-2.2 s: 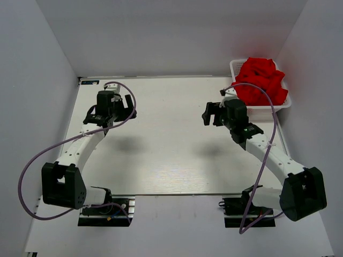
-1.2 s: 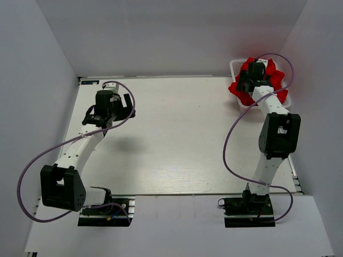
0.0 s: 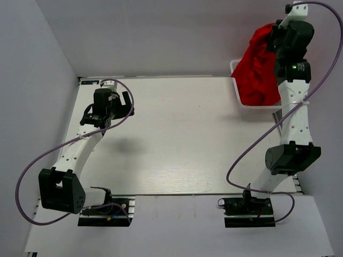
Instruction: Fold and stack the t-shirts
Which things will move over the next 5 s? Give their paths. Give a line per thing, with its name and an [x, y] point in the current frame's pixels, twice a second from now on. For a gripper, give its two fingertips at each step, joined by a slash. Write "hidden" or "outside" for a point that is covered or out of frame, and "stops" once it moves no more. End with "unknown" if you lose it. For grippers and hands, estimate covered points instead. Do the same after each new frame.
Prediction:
red t-shirt: [258, 65] [203, 55] [164, 120] [163, 124] [164, 124] [164, 124] [164, 124] [166, 123] [172, 120] [178, 115] [187, 105]
robot's left gripper: [116, 111]/[133, 108] [114, 109]/[131, 106] [107, 116]/[124, 111] [124, 125]/[140, 122] [141, 142]/[154, 142] [150, 146]/[154, 146] [149, 144]/[149, 144] [145, 140]/[145, 140] [131, 113]/[131, 113] [102, 93]/[102, 93] [83, 82]/[83, 82]
robot's right gripper: [271, 35]/[272, 35] [209, 32]/[210, 31] [167, 101]/[179, 96] [187, 104]/[203, 102] [196, 112]/[211, 112] [193, 114]/[207, 115] [184, 120]/[196, 118] [186, 120]/[186, 120] [212, 93]/[212, 93] [257, 74]/[257, 74] [291, 55]/[291, 55]

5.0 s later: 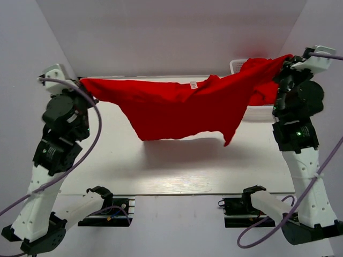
red t-shirt: [186, 105] [189, 109] [181, 130] [178, 127] [178, 127] [177, 127] [178, 129] [182, 133] [180, 136] [180, 136] [178, 134]
robot's left gripper: [83, 82]/[83, 82] [62, 70]/[62, 70] [110, 73]/[110, 73] [108, 97]/[123, 93] [127, 113]/[142, 109] [137, 122]/[152, 120] [136, 136]/[151, 133] [166, 160]/[181, 165] [153, 114]/[170, 115] [147, 107]/[158, 107] [147, 108]/[147, 108]
robot's right gripper: [291, 55]/[291, 55] [321, 45]/[321, 45] [247, 66]/[247, 66] [216, 86]/[232, 85] [205, 104]/[219, 103] [205, 138]/[220, 140] [202, 127]/[216, 131] [192, 101]/[206, 103] [208, 109]/[224, 111] [208, 135]/[223, 137] [208, 135]/[223, 138]

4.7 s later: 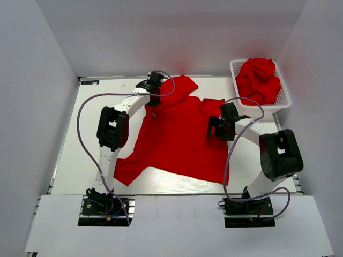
red t-shirt: [180, 136] [177, 132] [176, 129] [176, 128] [176, 128] [173, 127] [168, 123] [167, 125] stops
robot's left gripper: [152, 105]/[152, 105] [139, 109]/[139, 109] [124, 102]/[124, 102] [110, 98]/[125, 98] [134, 117]/[148, 117] [124, 120]/[139, 118] [121, 112]/[135, 110] [118, 126]/[133, 123] [114, 111]/[129, 108] [126, 101]/[139, 98] [128, 96]/[142, 94]
robot's right gripper: [207, 136]/[222, 139] [211, 133]/[226, 137] [220, 131]/[235, 136] [221, 131]/[236, 136] [222, 132]/[237, 136] [222, 127]/[237, 131] [215, 117]/[229, 122] [215, 120]/[230, 124] [206, 114]/[221, 113] [204, 109]/[219, 110] [201, 107]/[215, 108]

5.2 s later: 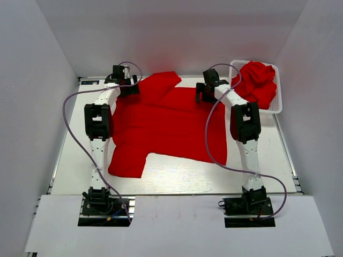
robot's left gripper: [125, 97]/[138, 94] [117, 95]/[130, 90] [110, 103]/[125, 96] [109, 174]/[124, 162] [110, 178]/[122, 165] [114, 177]/[118, 172] [118, 169]/[118, 169] [120, 169]/[120, 169] [124, 170]/[124, 170] [125, 169]/[125, 169] [129, 142]/[129, 142]
robot's right gripper: [199, 102]/[213, 103] [194, 94]/[207, 94] [199, 95]/[213, 93] [205, 125]/[220, 125] [205, 126]/[220, 128] [209, 132]/[224, 134] [214, 142]/[230, 147] [214, 146]/[226, 151] [220, 148]/[220, 148] [223, 158]/[223, 158] [220, 148]/[220, 148]

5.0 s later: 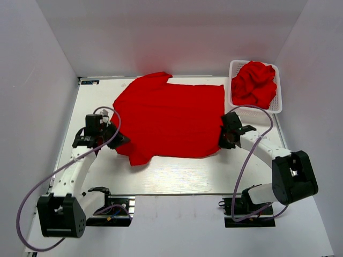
red t-shirt: [167, 119] [169, 113] [171, 109] [171, 108] [171, 108] [171, 108] [171, 108] [166, 123] [164, 127] stops
robot's left gripper: [129, 140]/[129, 140] [131, 110]/[131, 110] [131, 103]/[131, 103] [133, 92]/[133, 92] [131, 89]/[143, 84] [124, 108]/[138, 102] [126, 127]/[138, 121] [117, 150]/[130, 141] [114, 132]/[131, 127] [125, 134]/[141, 136] [127, 134]/[139, 138]
robot's right gripper: [220, 146]/[220, 146] [221, 131]/[221, 131] [224, 122]/[224, 122] [224, 120]/[224, 120] [218, 116]/[230, 118] [209, 117]/[224, 118] [202, 127]/[216, 128] [202, 141]/[216, 143] [199, 143]/[213, 143] stops

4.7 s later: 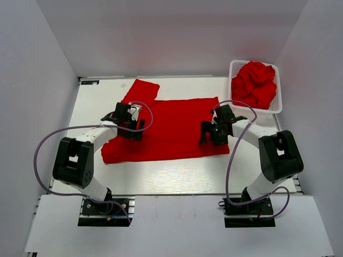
red t-shirt: [164, 127] [164, 127] [164, 127] [165, 127] [166, 125] [166, 125] [166, 125] [164, 138] [163, 145] stops
robot's left gripper: [127, 135]/[141, 138] [129, 134]/[139, 136] [134, 133]/[134, 133] [139, 122]/[139, 122] [146, 116]/[152, 120] [131, 107]/[147, 111] [125, 131]/[141, 130] [120, 149]/[137, 145] [121, 138]/[138, 134] [122, 93]/[137, 88] [121, 98]/[135, 95]
robot's right gripper: [200, 144]/[214, 144] [200, 144]/[214, 144] [200, 144]/[214, 144] [200, 144]/[214, 144] [200, 143]/[214, 144] [202, 141]/[217, 141] [203, 140]/[218, 142] [206, 148]/[220, 152] [207, 151]/[222, 154] [201, 107]/[217, 110] [203, 102]/[218, 104]

